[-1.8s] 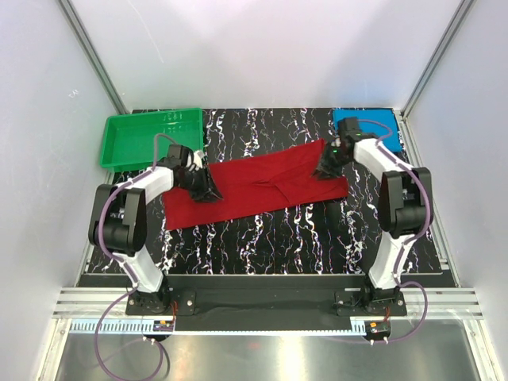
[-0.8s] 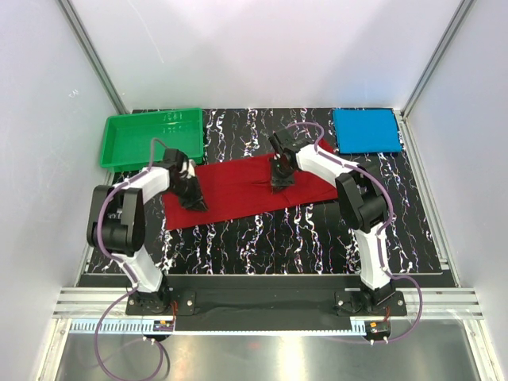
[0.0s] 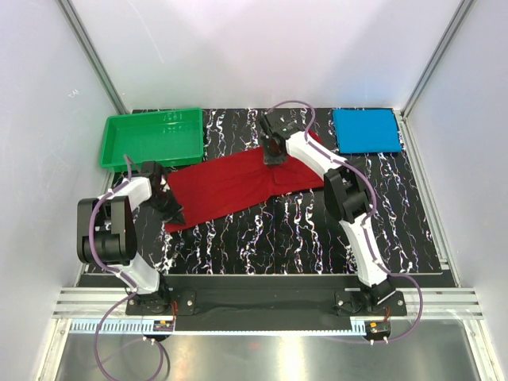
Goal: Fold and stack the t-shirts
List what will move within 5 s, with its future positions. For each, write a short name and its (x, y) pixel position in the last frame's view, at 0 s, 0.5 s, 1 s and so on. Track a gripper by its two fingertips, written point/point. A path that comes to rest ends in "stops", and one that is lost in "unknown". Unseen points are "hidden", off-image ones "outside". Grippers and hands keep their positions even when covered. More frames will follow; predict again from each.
red t-shirt: (251, 182) (251, 182) (251, 182) (251, 182) (248, 180) (247, 179) (252, 188) (250, 191) (246, 191) (253, 193) (264, 195)
left gripper: (180, 224)/(185, 221) (180, 224)/(185, 221) (180, 224)/(185, 221) (180, 224)/(185, 221) (178, 226)/(184, 223) (187, 230)/(193, 227) (217, 251)/(225, 246) (253, 252)/(269, 248) (229, 214)/(248, 213) (232, 214)/(251, 213) (247, 230)/(268, 227)
right gripper: (266, 164)/(273, 165) (298, 167)/(312, 171) (319, 162)/(329, 169) (324, 169)/(332, 176) (326, 162)/(331, 167) (326, 148)/(331, 153) (324, 136)/(331, 144) (298, 136)/(316, 143) (282, 153)/(302, 156) (283, 152)/(304, 154) (292, 148)/(313, 151)

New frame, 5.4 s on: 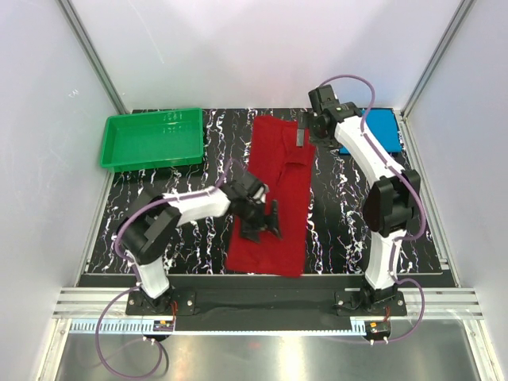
left gripper: (258, 241)/(280, 237) (248, 228)/(268, 222) (237, 215)/(255, 207) (229, 224)/(247, 215) (231, 247)/(247, 240) (232, 258)/(245, 253) (236, 259)/(248, 255) (239, 261)/(249, 257) (240, 265)/(245, 263) (245, 259)/(249, 256) (249, 247)/(253, 244)
right gripper: (299, 145)/(319, 148) (284, 148)/(302, 148) (268, 150)/(286, 148) (264, 145)/(280, 143) (292, 176)/(307, 177) (310, 237)/(324, 242) (311, 259)/(324, 266) (308, 260)/(320, 266) (309, 263)/(315, 267) (311, 255)/(315, 259) (312, 243)/(317, 246)

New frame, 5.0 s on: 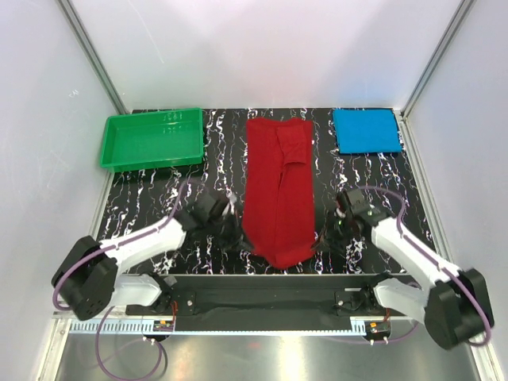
red t-shirt: (279, 191) (281, 173) (282, 167) stops
left gripper: (249, 251)/(253, 248) (253, 195)/(256, 192) (251, 179)/(255, 176) (254, 172)/(258, 169) (249, 173)/(259, 168) (258, 180)/(268, 175) (260, 194)/(269, 190) (257, 208)/(265, 204) (255, 212)/(262, 208) stops
right gripper: (312, 247)/(317, 250) (312, 190)/(316, 194) (310, 169)/(314, 172) (310, 165)/(314, 168) (306, 162)/(314, 165) (306, 168)/(315, 171) (307, 184)/(316, 187) (292, 200)/(301, 200) (286, 208)/(294, 207) (299, 212)/(307, 213) (314, 210)/(321, 215)

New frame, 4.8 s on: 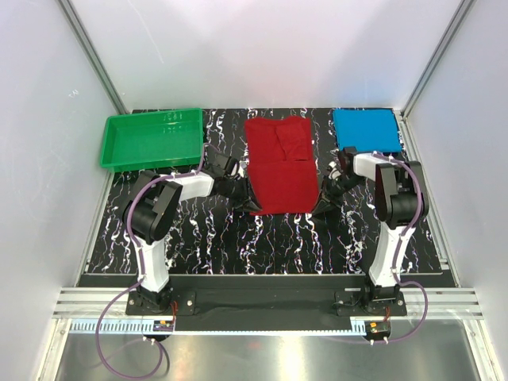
red t-shirt: (281, 166) (279, 167) (279, 167) (279, 167) (279, 167) (279, 167) (279, 167) (278, 183) (273, 207) (273, 215) (273, 203)
left gripper: (255, 212)/(262, 209) (247, 215)/(260, 210) (241, 222)/(253, 215) (242, 220)/(252, 214) (244, 217)/(252, 213) (245, 215)/(251, 212) (245, 215)/(251, 212) (241, 232)/(246, 229) (236, 256)/(240, 253) (235, 254)/(239, 251) (235, 209)/(239, 206)
right gripper: (311, 212)/(317, 214) (318, 206)/(328, 215) (312, 205)/(322, 217) (312, 205)/(321, 216) (311, 206)/(320, 216) (311, 207)/(319, 216) (312, 209)/(316, 214) (313, 226)/(317, 229) (313, 248)/(317, 251) (313, 249)/(317, 252) (309, 208)/(313, 211)

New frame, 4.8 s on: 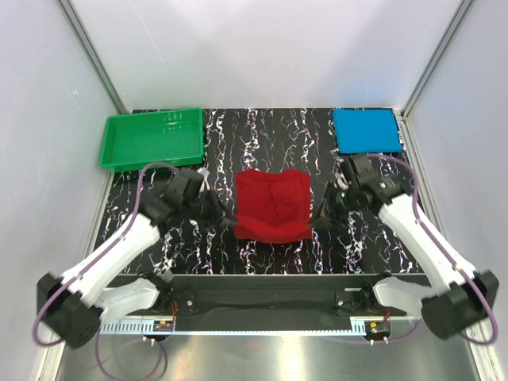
red t-shirt: (272, 206) (273, 199) (275, 195) (275, 195) (275, 195) (275, 195) (274, 194) (272, 191) (269, 188) stops
left gripper: (233, 224)/(237, 221) (238, 180)/(242, 177) (227, 146)/(240, 139) (235, 163)/(247, 161) (239, 169)/(250, 168) (242, 170)/(250, 169) (243, 167)/(248, 167) (237, 166)/(243, 165) (232, 165)/(238, 164) (219, 146)/(231, 145) (218, 189)/(231, 187)
right gripper: (309, 223)/(313, 226) (310, 179)/(314, 181) (319, 143)/(330, 152) (311, 163)/(322, 170) (309, 168)/(320, 174) (308, 167)/(317, 173) (306, 166)/(311, 169) (301, 160)/(307, 162) (297, 154)/(303, 156) (293, 158)/(308, 164) (288, 162)/(304, 167)

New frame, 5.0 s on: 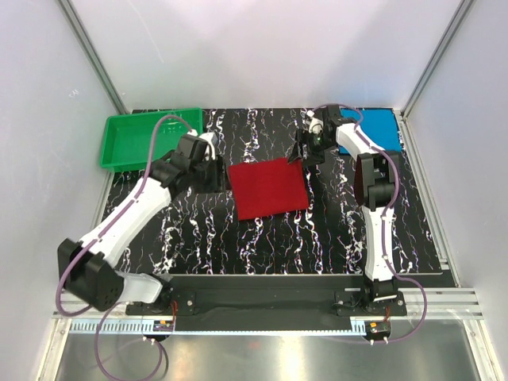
red t-shirt: (269, 187) (266, 191) (270, 190) (284, 184) (319, 158) (348, 136) (352, 129) (355, 125) (358, 122) (361, 120) (363, 123)
left gripper: (217, 192)/(231, 190) (212, 197)/(225, 191) (207, 206)/(220, 199) (205, 220)/(219, 214) (211, 220)/(226, 216) (211, 221)/(226, 221) (206, 221)/(220, 220) (211, 220)/(227, 221) stops
right gripper: (288, 162)/(304, 167) (286, 167)/(299, 169) (291, 167)/(301, 167) (306, 159)/(311, 159) (328, 130)/(333, 130) (345, 112)/(350, 112) (349, 106)/(354, 106) (353, 103)/(357, 103) (360, 101)/(364, 101) (365, 100)/(369, 100) (367, 104)/(372, 104)

